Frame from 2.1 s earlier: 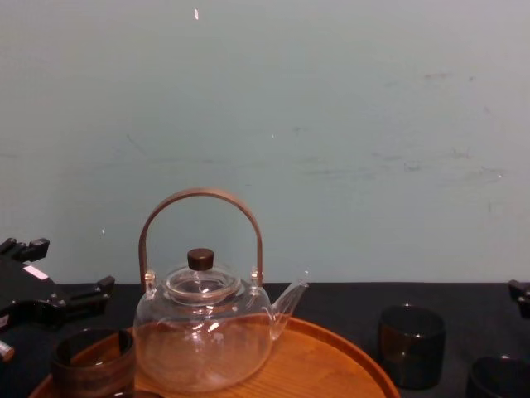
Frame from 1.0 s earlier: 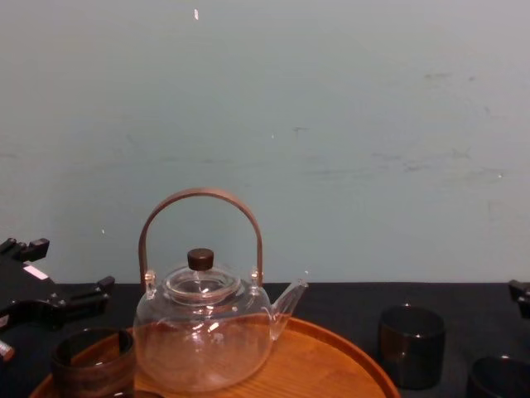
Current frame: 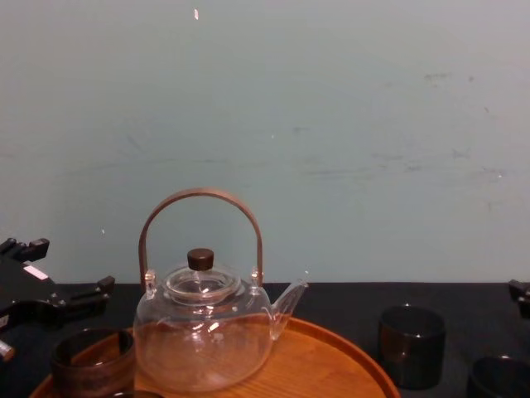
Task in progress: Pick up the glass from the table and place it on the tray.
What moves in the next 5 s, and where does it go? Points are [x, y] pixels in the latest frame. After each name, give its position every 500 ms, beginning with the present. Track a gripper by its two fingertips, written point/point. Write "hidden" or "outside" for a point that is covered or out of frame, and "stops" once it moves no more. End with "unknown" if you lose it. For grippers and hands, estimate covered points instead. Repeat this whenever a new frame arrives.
right gripper: [513, 289]/[528, 265] [525, 295]/[528, 272] [524, 323]/[528, 297] [515, 360]/[528, 331] outside outside outside outside outside [472, 396]/[528, 374] [466, 396]/[520, 372]

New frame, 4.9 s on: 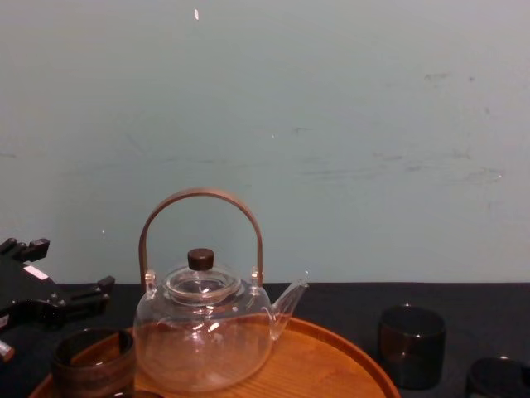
dark smoked glass cup: [500, 388] [474, 381] [447, 374] [396, 375] [329, 383] [262, 391] stops
right gripper: [472, 396]/[526, 375] [443, 392]/[498, 362] [414, 387]/[469, 349] [365, 388]/[418, 353] [304, 393]/[352, 368] [242, 396]/[287, 382] [237, 396]/[280, 396] [238, 396]/[282, 395] [233, 396]/[291, 384] [252, 381]/[316, 330] [306, 381]/[370, 328]

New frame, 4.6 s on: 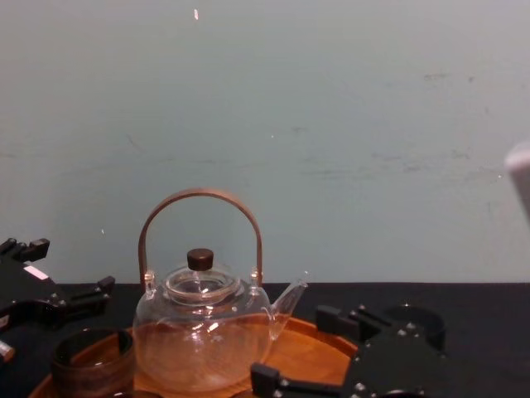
right gripper: [257, 377]/[321, 318] [319, 382]/[382, 331] [381, 388]/[443, 345] [427, 371]/[487, 337] [454, 342]/[511, 316] [441, 324]/[498, 304] [414, 319]/[468, 299] [400, 323]/[453, 302] [389, 325]/[441, 303] [383, 325]/[434, 303] [384, 317]/[435, 294]

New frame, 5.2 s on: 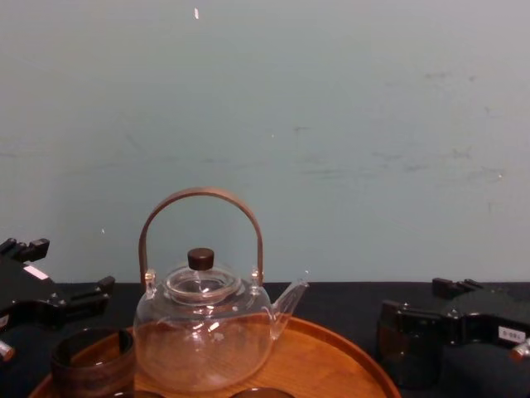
dark smoked glass cup: [412, 347] [412, 347] [412, 347] [412, 347] [412, 347] [412, 347] [412, 345] [412, 344] [413, 342] [414, 338] [409, 327]
right gripper: [386, 311]/[436, 287] [393, 314]/[445, 293] [396, 320]/[449, 300] [395, 328]/[447, 308] [392, 334]/[443, 314] [390, 337]/[439, 319] [387, 339]/[435, 321] [383, 342]/[432, 323] [383, 342]/[431, 323] [385, 338]/[432, 320] [381, 327]/[428, 308]

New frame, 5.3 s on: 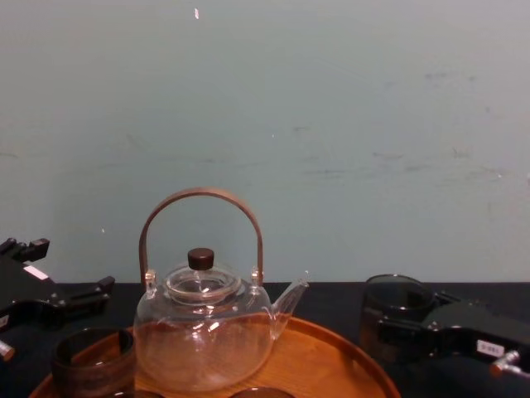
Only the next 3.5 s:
dark smoked glass cup: [397, 318] [359, 331] [338, 336] [333, 343] [328, 350] [324, 357] stops
right gripper: [368, 319]/[416, 297] [329, 333]/[379, 307] [309, 341]/[359, 310] [306, 341]/[356, 311] [303, 342]/[352, 311] [301, 342]/[348, 312] [359, 323]/[408, 297] [417, 304]/[468, 281]

